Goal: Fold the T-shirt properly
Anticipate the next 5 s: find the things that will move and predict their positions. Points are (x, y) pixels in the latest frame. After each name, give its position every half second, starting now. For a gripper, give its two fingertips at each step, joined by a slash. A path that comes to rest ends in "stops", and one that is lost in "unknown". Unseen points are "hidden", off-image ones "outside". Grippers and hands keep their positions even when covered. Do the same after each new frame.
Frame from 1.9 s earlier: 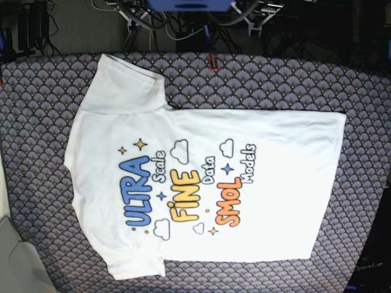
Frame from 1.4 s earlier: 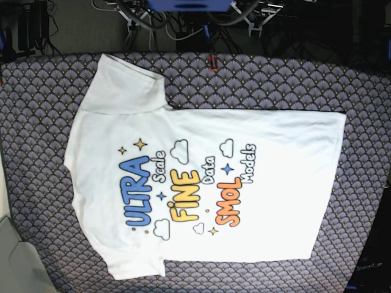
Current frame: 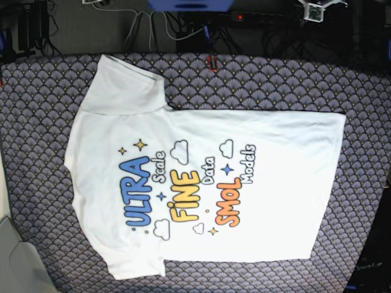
robot's left gripper: (296, 24)/(296, 24) (341, 52)/(324, 53) (344, 61)/(322, 63) (344, 60)/(322, 62) (345, 60)/(323, 62) (345, 70)/(323, 72) (348, 92)/(327, 96) (362, 98)/(344, 105) (348, 117)/(329, 123) (349, 118)/(331, 125) (338, 123)/(337, 124)
robot's right gripper: (109, 2)/(108, 2) (105, 45)/(94, 47) (102, 70)/(87, 70) (105, 64)/(91, 64) (107, 64)/(93, 64) (103, 64)/(102, 64) (100, 70)/(99, 70) stops

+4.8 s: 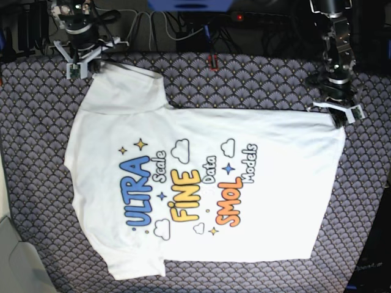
white printed T-shirt: (194, 178) (194, 176) (195, 180) (195, 180) (195, 179) (195, 179) (195, 179) (195, 179) (197, 184) (196, 198) (194, 206)
robot's left gripper: (340, 123)/(337, 124) (339, 118)/(338, 118) (337, 127)/(336, 127) (330, 151)/(329, 151) (330, 139)/(329, 139) (329, 134)/(329, 135) (330, 132)/(329, 132) (329, 132)/(328, 132) (329, 135)/(328, 136) (336, 171)/(335, 172) (334, 191)/(333, 191)
robot's right gripper: (99, 71)/(98, 71) (91, 85)/(90, 85) (85, 121)/(84, 121) (73, 169)/(72, 169) (91, 123)/(90, 124) (101, 121)/(81, 124) (105, 116)/(87, 121) (98, 114)/(96, 115) (95, 144)/(93, 144) (90, 167)/(88, 167) (98, 181)/(96, 182)

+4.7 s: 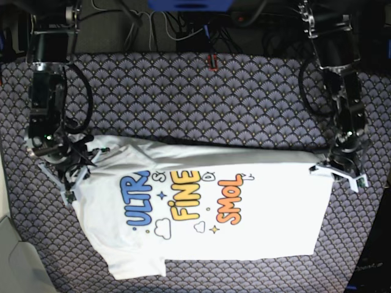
robot's left gripper: (334, 178)/(333, 178) (336, 203)/(335, 203) (325, 206)/(325, 207) (322, 217)/(321, 217) (329, 217)/(328, 217) (334, 214)/(322, 217) (330, 184)/(319, 186) (341, 170)/(330, 173) (342, 178)/(331, 181) (339, 180)/(329, 183) (337, 172)/(326, 176)
robot's right gripper: (88, 173)/(86, 174) (98, 188)/(96, 188) (101, 198)/(99, 199) (99, 206)/(97, 206) (99, 206)/(97, 206) (101, 205)/(94, 207) (94, 191)/(75, 197) (98, 170)/(79, 176) (98, 163)/(79, 170) stops

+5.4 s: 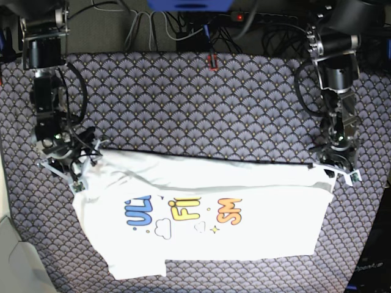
white printed T-shirt: (193, 209) (193, 209) (193, 208) (195, 202) (198, 194) (198, 173) (195, 151) (194, 140) stops
robot's left gripper: (336, 170)/(327, 174) (330, 172)/(329, 173) (331, 171)/(330, 171) (332, 169)/(331, 169) (337, 154)/(336, 155) (337, 128)/(336, 128) (343, 107)/(342, 107) (342, 95)/(341, 95) (351, 94)/(338, 96) (371, 99)/(347, 104) (366, 173)/(341, 181)
robot's right gripper: (95, 161)/(76, 168) (91, 164)/(72, 171) (81, 155)/(62, 160) (79, 155)/(76, 156) (77, 137)/(76, 137) (82, 106)/(81, 107) (62, 85)/(61, 86) (59, 76)/(57, 77) (65, 71)/(53, 78) (42, 74)/(21, 83) (55, 148)/(35, 161)

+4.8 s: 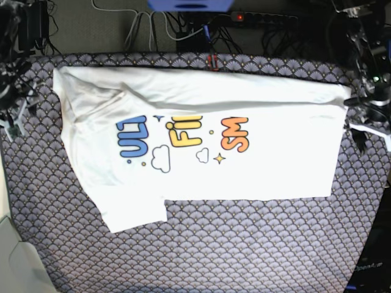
white printed T-shirt: (194, 139) (194, 139) (194, 139) (194, 139) (194, 139) (194, 139) (194, 139) (193, 137) (194, 128) (194, 116) (195, 107)
robot's left gripper: (386, 142)/(361, 151) (342, 195)/(317, 202) (331, 197)/(307, 200) (332, 191)/(307, 193) (333, 188)/(309, 191) (331, 186)/(307, 190) (317, 186)/(316, 186) (311, 189)/(310, 189) (329, 183)/(328, 183) (329, 154)/(328, 154) (338, 130)/(337, 130)
robot's right gripper: (35, 112)/(14, 122) (75, 172)/(57, 184) (98, 178)/(80, 185) (95, 180)/(81, 185) (93, 176)/(92, 177) (92, 175)/(90, 176) (91, 175)/(90, 176) (87, 171)/(85, 171) (76, 164)/(74, 164) (80, 126)/(79, 127) (78, 105)/(77, 106)

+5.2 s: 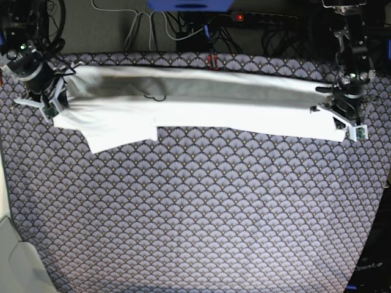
robot's left gripper: (338, 128)/(337, 128) (340, 124)/(339, 124) (345, 121)/(337, 122) (347, 123)/(334, 125) (347, 123)/(334, 125) (345, 118)/(332, 120) (345, 118)/(332, 120) (346, 117)/(333, 120) (346, 117)/(333, 120) (345, 117)/(332, 120) (350, 115)/(329, 119)
robot's right gripper: (66, 106)/(64, 107) (68, 96)/(67, 97) (76, 83)/(61, 92) (60, 86)/(44, 94) (85, 144)/(69, 155) (100, 133)/(85, 141) (97, 136)/(96, 137) (88, 120)/(86, 121) (70, 99)/(69, 99) (76, 90)/(75, 90) (76, 89)/(75, 90)

